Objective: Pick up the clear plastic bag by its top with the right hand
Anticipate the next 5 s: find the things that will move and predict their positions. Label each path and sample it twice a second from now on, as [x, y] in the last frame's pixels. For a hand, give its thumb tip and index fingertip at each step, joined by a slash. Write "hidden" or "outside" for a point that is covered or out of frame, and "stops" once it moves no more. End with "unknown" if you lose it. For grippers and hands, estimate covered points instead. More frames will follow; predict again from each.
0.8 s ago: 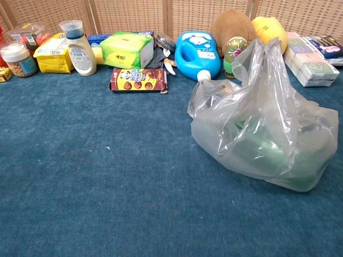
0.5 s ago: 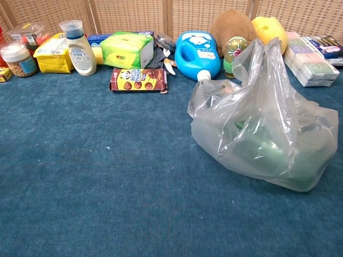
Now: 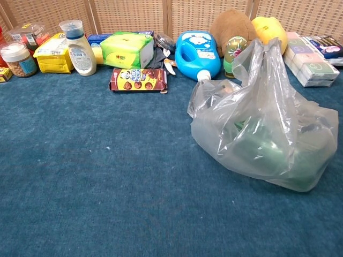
clear plastic bag with groceries: [265, 126] [265, 126] [265, 126] [265, 126] [262, 120] [257, 115] [254, 112] [254, 107] [258, 97] [261, 91] [261, 89]
right five-fingered robot hand: outside outside [335, 42]/[299, 61] [296, 37]/[266, 58] [288, 7]/[228, 42] [277, 0]/[211, 28] [268, 0]/[203, 19] [266, 0]/[198, 8] [259, 0]/[193, 0] [261, 0]/[200, 0] [260, 0]/[209, 0]

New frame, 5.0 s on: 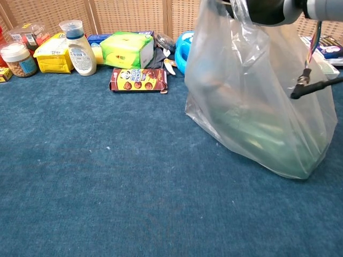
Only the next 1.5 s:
clear plastic bag with groceries: [261, 89] [267, 88] [276, 81] [276, 72]

